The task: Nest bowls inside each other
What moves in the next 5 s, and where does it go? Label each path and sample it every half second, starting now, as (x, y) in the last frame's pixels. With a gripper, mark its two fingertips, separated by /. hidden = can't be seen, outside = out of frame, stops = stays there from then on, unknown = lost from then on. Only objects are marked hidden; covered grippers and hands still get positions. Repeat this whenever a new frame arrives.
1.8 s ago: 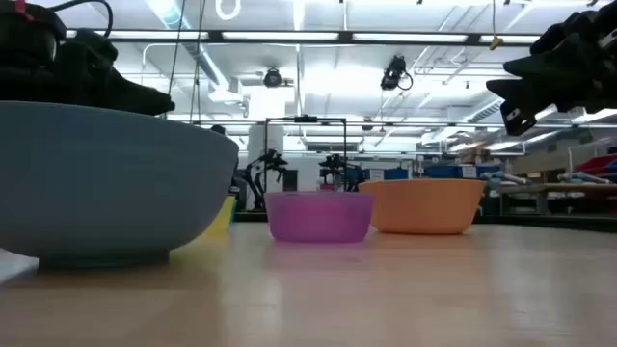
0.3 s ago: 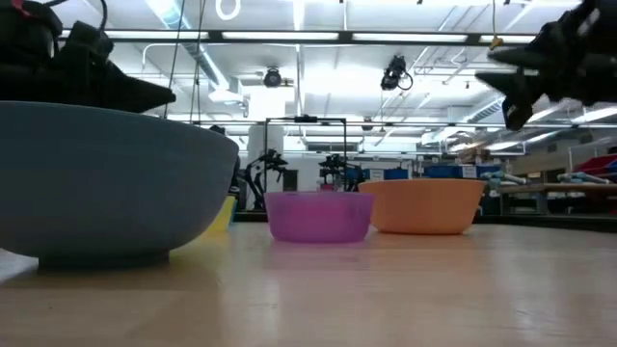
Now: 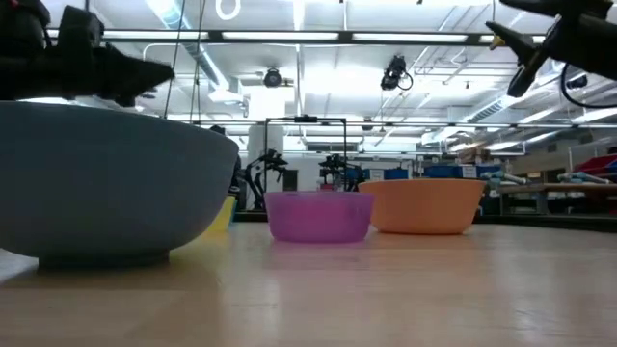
large grey-blue bowl: (98, 181) (98, 181) (98, 181) (98, 181) (98, 181) (98, 181) (98, 181) (98, 181) (98, 181) (98, 181) (119, 173)
robot's left gripper: (174, 71)/(171, 65) (170, 14)/outside outside outside outside outside outside outside outside stops
robot's right gripper: outside/(497, 13) outside outside outside outside outside (296, 18)/(303, 38) (216, 17)/(227, 37) (194, 76)/(222, 110) (189, 140)/(222, 166) (198, 158)/(202, 162)

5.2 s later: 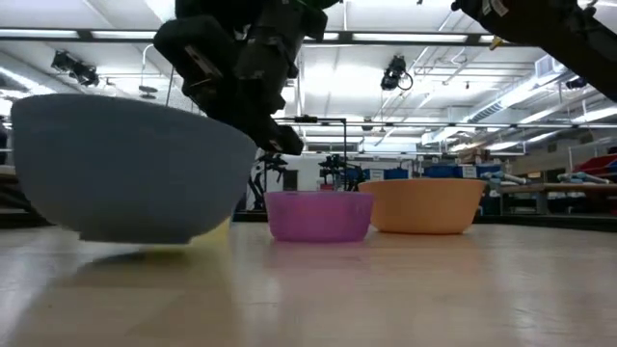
large grey-blue bowl: (133, 167) (192, 103) (324, 115) (409, 142) (420, 185) (422, 200) stops
purple bowl: (319, 217) (319, 217) (319, 217) (319, 217) (319, 217) (319, 217) (319, 217) (319, 217) (321, 215) (332, 206) (358, 168)
robot's left gripper: outside outside (176, 4)/outside (177, 7)/outside (177, 8)/outside (176, 10)/outside (181, 15)/(189, 5) (190, 25)/(198, 16) stops
robot's right gripper: (202, 161)/(202, 162) (242, 104)/(242, 104) (378, 89)/(378, 89) (425, 131)/(425, 131) (425, 147)/(434, 149) (433, 116)/(445, 121) (358, 69)/(370, 86) (334, 97)/(338, 121) (345, 169)/(344, 182) (343, 228)/(342, 231) (322, 140)/(322, 140)

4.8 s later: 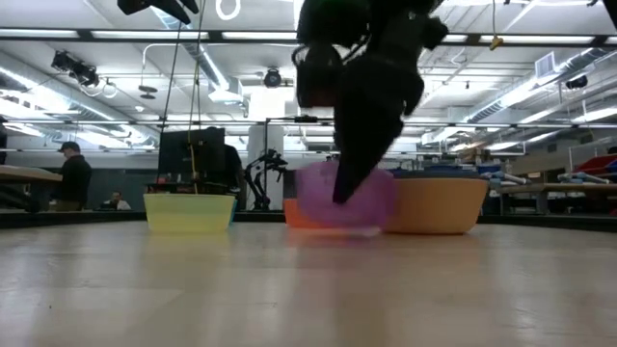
purple bowl: (345, 196) (377, 125) (409, 141) hidden hidden hidden hidden hidden hidden hidden hidden
yellow bowl: (190, 214) (190, 214) (190, 214) (190, 214) (190, 214) (190, 214) (190, 214) (189, 214) (243, 140) (351, 83) (393, 120)
robot's left gripper: (190, 25)/(198, 15) (190, 25)/(198, 16) (190, 25)/(198, 16) (190, 25)/(198, 16) (167, 48)/(175, 42) (133, 119)/(124, 108) (177, 174)/(162, 172) (172, 225)/(160, 227) (220, 153)/(220, 153) (362, 49)/(362, 49) (407, 125)/(407, 124)
robot's right gripper: (330, 185)/(330, 186) (365, 126)/(365, 126) (386, 129)/(388, 131) (385, 123)/(392, 129) (382, 47)/(391, 54) outside (401, 4)/(409, 14) (396, 8)/(405, 19) (398, 7)/(406, 18) outside outside

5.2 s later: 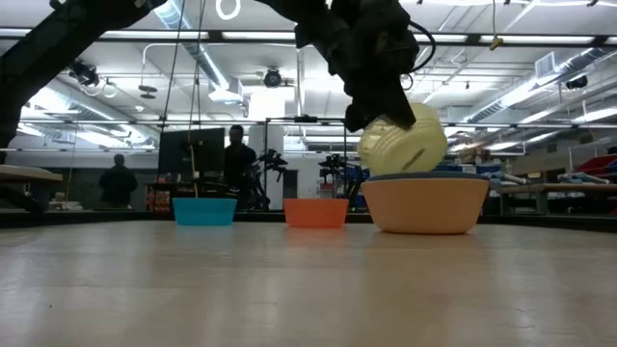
small red-orange bowl: (316, 213) (316, 213) (316, 213) (316, 213) (316, 213) (308, 213) (316, 181) (361, 134) (393, 139) hidden hidden
robot's left gripper: (410, 128)/(412, 123) (379, 107)/(380, 100) (298, 162)/(298, 159) (295, 180)/(295, 174) (311, 181)/(305, 176) (292, 218)/(287, 217) (282, 208)/(282, 208) (391, 95)/(391, 95) (404, 141)/(404, 141) (414, 136)/(417, 131) (354, 123)/(353, 116)

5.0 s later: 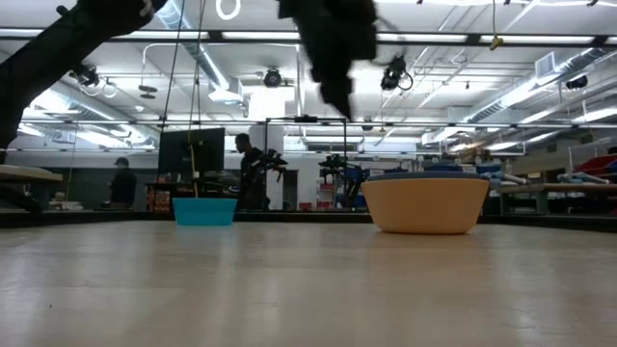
teal bowl: (204, 211) (204, 211) (204, 211) (204, 211) (204, 211) (208, 212) (208, 208) (294, 158) (380, 107) (398, 137) (412, 142)
robot's left gripper: (354, 123)/(353, 116) (266, 121)/(268, 116) (202, 152)/(203, 145) (197, 177)/(189, 175) (207, 189)/(200, 187) (209, 202)/(203, 203) (204, 226)/(201, 226) (302, 97)/(302, 97) (396, 92)/(396, 92) (425, 113)/(428, 108) (428, 105)/(431, 98)

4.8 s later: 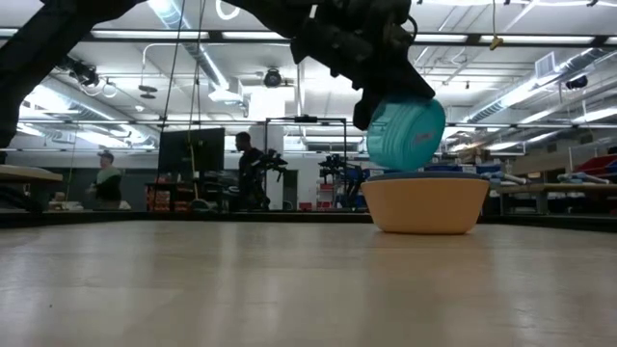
teal bowl: (406, 134) (420, 153) (425, 178) (424, 190) stops
robot's left gripper: (430, 104)/(433, 96) (425, 109)/(428, 101) (415, 121)/(423, 104) outside outside outside outside outside outside (142, 4)/outside (152, 62)/(130, 44)
robot's right gripper: outside outside outside outside outside outside outside outside outside outside (507, 61)/(496, 73)

